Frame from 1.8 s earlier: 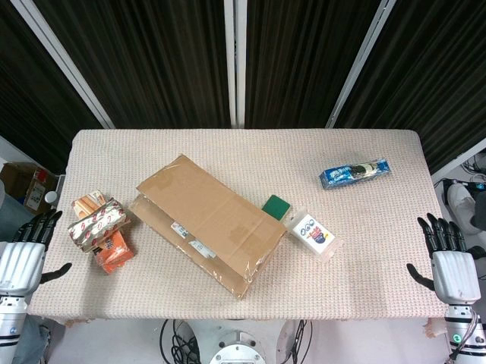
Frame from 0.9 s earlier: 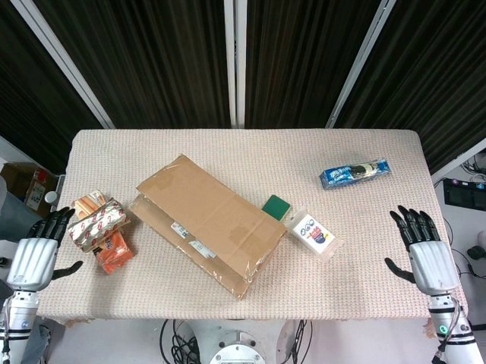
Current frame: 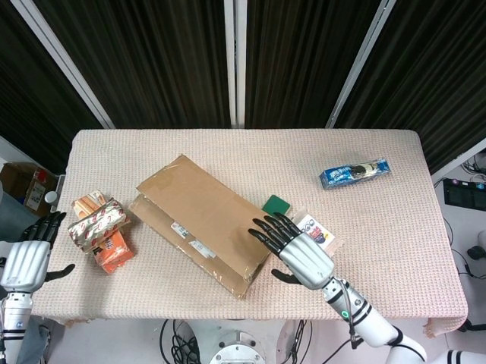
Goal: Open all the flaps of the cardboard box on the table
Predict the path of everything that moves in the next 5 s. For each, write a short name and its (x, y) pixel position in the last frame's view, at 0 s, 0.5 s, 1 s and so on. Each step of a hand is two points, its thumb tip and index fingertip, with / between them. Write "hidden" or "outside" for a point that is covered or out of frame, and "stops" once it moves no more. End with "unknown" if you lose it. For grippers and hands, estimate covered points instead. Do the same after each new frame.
cardboard box: (209, 225) (209, 225) (208, 224) (214, 216) (216, 216) (215, 221) stops
left hand: (74, 265)/(66, 212) (74, 265)/(65, 212) (74, 265)/(65, 212) (78, 264)/(69, 211) (82, 261)/(75, 208) (108, 229)/(115, 177) (181, 214)/(205, 170) (220, 211)/(235, 182) (231, 212)/(233, 191) (236, 213)/(229, 198) (229, 211)/(216, 197)
right hand: (272, 271)/(248, 231) (258, 266)/(232, 224) (268, 250)/(242, 202) (286, 215)/(275, 167) (322, 188)/(332, 141) (377, 191)/(406, 144) (419, 212)/(465, 169) (434, 216)/(483, 174) (436, 214)/(484, 173) (436, 212)/(484, 171) (433, 211)/(484, 169)

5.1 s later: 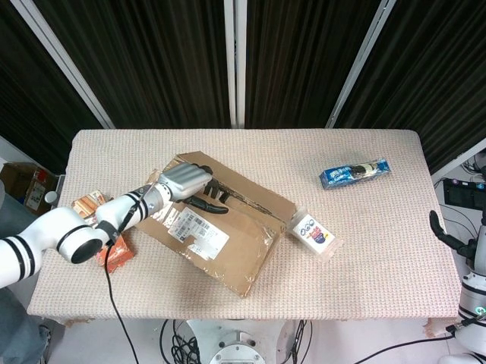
left hand: (228, 211)/(213, 197) (205, 214)/(190, 195) (169, 220)/(150, 211) (153, 219)/(140, 210) (170, 232)/(184, 170) (187, 249)/(229, 180) (187, 251)/(232, 180) (184, 246)/(229, 180) (178, 227)/(221, 169) (158, 187)/(189, 132) (136, 161)/(147, 108)
right hand: (432, 211)/(484, 169) (421, 209)/(470, 165) (409, 209)/(455, 164) (405, 212)/(451, 167) (413, 215)/(461, 170) (424, 215)/(475, 172) (427, 215)/(478, 171) (424, 214)/(475, 170) (420, 213)/(469, 169) (415, 214)/(462, 168) (405, 216)/(445, 170)

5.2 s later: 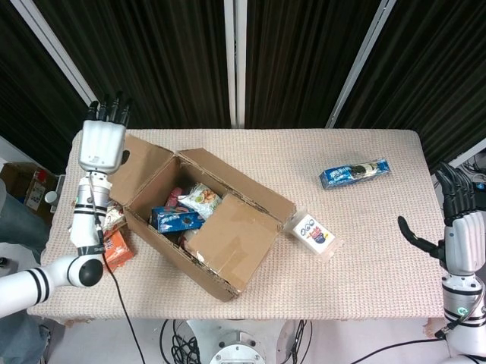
cardboard box: (204, 219) (204, 221) (204, 221) (204, 221) (204, 221) (205, 222) (207, 224) (207, 224) stops
left hand: (128, 153)/(131, 102) (93, 184)/(71, 130) (67, 244)/(45, 189) (61, 264)/(40, 208) (63, 265)/(41, 209) (66, 262)/(44, 207) (69, 260)/(48, 206) (74, 259)/(54, 205) (80, 259)/(63, 205) (83, 261)/(65, 206) (82, 263)/(63, 207)
right hand: (399, 217)/(437, 171) (360, 213)/(355, 174) (276, 207)/(249, 181) (219, 216)/(194, 197) (210, 224)/(193, 209) (214, 221)/(202, 212) (223, 219)/(213, 216) (241, 224)/(236, 230) (259, 232)/(263, 248) (298, 237)/(292, 241) (367, 240)/(345, 198)

